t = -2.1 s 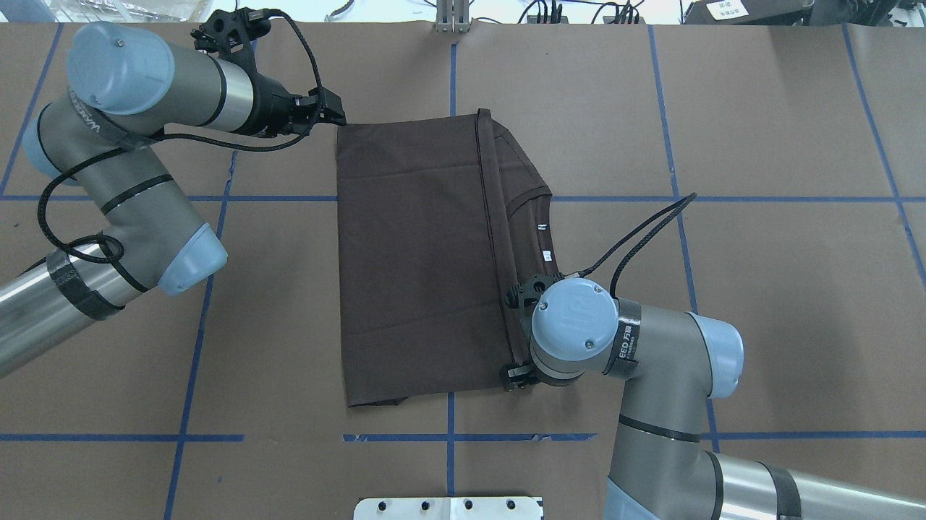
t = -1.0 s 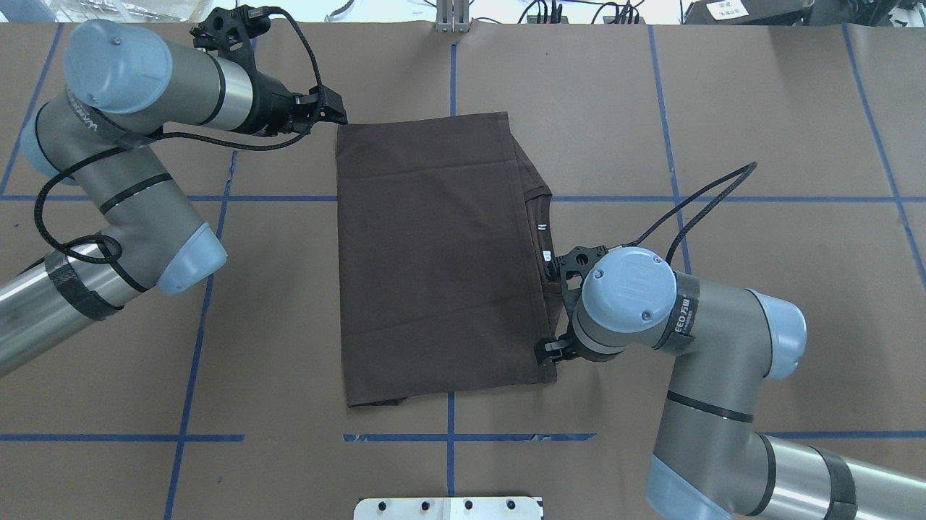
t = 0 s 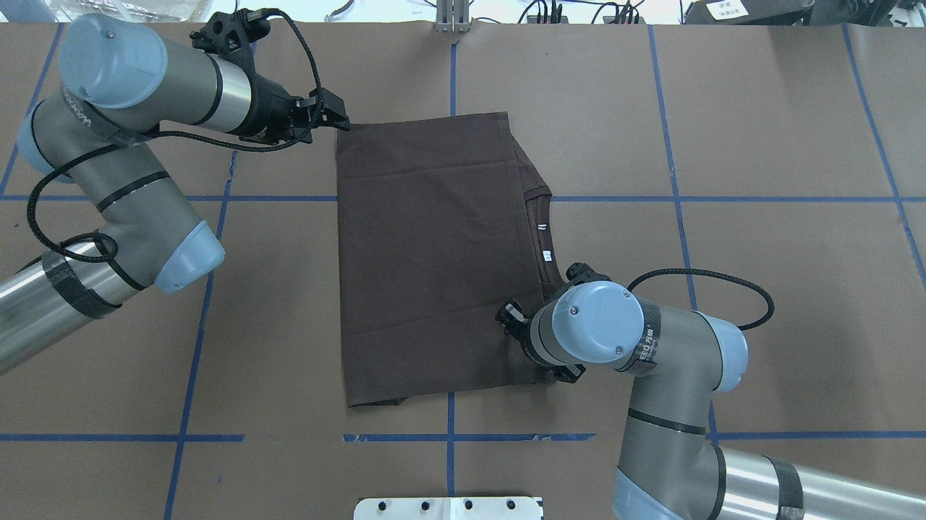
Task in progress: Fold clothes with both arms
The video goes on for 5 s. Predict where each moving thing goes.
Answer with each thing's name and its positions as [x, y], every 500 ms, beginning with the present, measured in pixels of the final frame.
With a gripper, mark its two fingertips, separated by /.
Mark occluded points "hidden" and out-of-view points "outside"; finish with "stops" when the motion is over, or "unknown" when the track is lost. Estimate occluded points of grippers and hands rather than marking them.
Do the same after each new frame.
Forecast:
dark brown T-shirt: [441, 259] [441, 259] [441, 259] [441, 259] [443, 263] [451, 281] [458, 296] stops
robot's left gripper: [312, 136]/[348, 124] [314, 140]/[350, 127] [315, 140]/[350, 127] [315, 140]/[350, 126] [314, 139]/[350, 126] [327, 184]/[360, 165] [353, 322]/[387, 298] [347, 413]/[380, 388] [353, 440]/[378, 421] [354, 440]/[375, 424] [356, 439]/[372, 427]
robot's right gripper: [511, 332]/[542, 361] [516, 331]/[547, 362] [521, 338]/[552, 368] [527, 350]/[543, 365] [529, 357]/[531, 359] [533, 370]/[535, 372] [544, 400]/[547, 402] stops

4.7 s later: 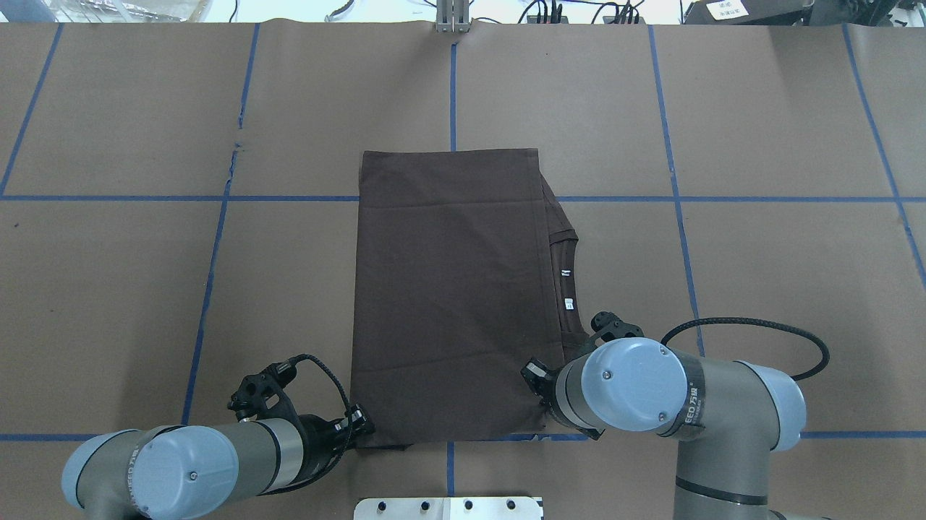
dark brown T-shirt: [459, 298] [459, 298] [462, 305] [467, 293] [466, 266] [465, 251] [463, 240] stops
robot's left gripper: [354, 440]/[374, 425] [359, 436]/[368, 430] [360, 434]/[361, 434] [369, 403]/[369, 403] [379, 273]/[379, 273] [367, 221]/[367, 221] [346, 149]/[355, 145] [301, 117]/[342, 100] [264, 133]/[305, 120] [121, 131]/[165, 136] outside
robot's right gripper: [547, 401]/[549, 404] [547, 400]/[550, 403] [554, 402]/[556, 404] [567, 380]/[569, 382] [547, 269]/[549, 272] [534, 216]/[536, 218] [518, 144]/[530, 157] [560, 104]/[598, 134] [643, 121]/[685, 148] [809, 141]/[858, 159] outside

